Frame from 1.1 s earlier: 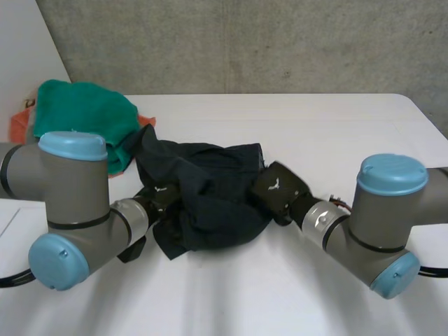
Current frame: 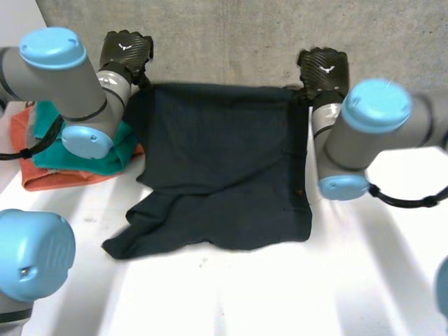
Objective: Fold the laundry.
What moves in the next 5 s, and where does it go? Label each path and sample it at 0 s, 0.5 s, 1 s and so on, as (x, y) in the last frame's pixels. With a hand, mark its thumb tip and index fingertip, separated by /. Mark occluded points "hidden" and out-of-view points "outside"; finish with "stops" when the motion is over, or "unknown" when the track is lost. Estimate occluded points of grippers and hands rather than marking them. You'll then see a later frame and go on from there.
black shorts: (217, 172) (218, 187) (218, 186) (217, 185) (216, 184) (216, 183) (218, 153) (221, 104) (237, 101) (239, 139) (236, 184)
left robot hand: (150, 87)/(150, 77) (129, 138)/(138, 91) (112, 241)/(135, 202) (109, 256)/(132, 222) (116, 218)/(132, 199) (116, 234)/(134, 207) (95, 182)/(112, 153) (63, 75)/(72, 52) (104, 25)/(112, 13) (120, 115)/(136, 98) (125, 237)/(152, 210)
right robot hand: (295, 94)/(301, 83) (303, 156)/(293, 107) (302, 234)/(280, 196) (298, 247)/(276, 211) (303, 227)/(287, 196) (292, 239)/(274, 206) (310, 187)/(294, 160) (350, 87)/(339, 71) (348, 39)/(341, 26) (341, 107)/(330, 93) (336, 202)/(318, 186)

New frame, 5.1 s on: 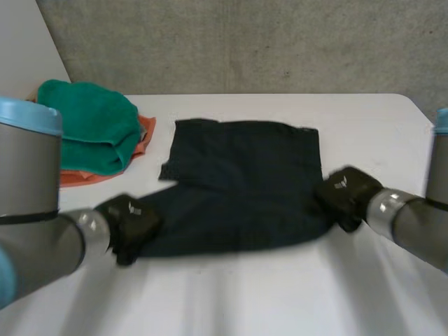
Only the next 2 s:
black shorts: (236, 192) (252, 207) (255, 209) (257, 211) (259, 212)
left robot hand: (126, 261)/(155, 232) (141, 181)/(165, 155) (150, 207)/(172, 182) (159, 232)/(178, 209) (165, 248)/(183, 225)
right robot hand: (335, 221)/(316, 205) (345, 195)/(330, 182) (348, 211)/(331, 195) (350, 227)/(332, 209) (351, 236)/(333, 217)

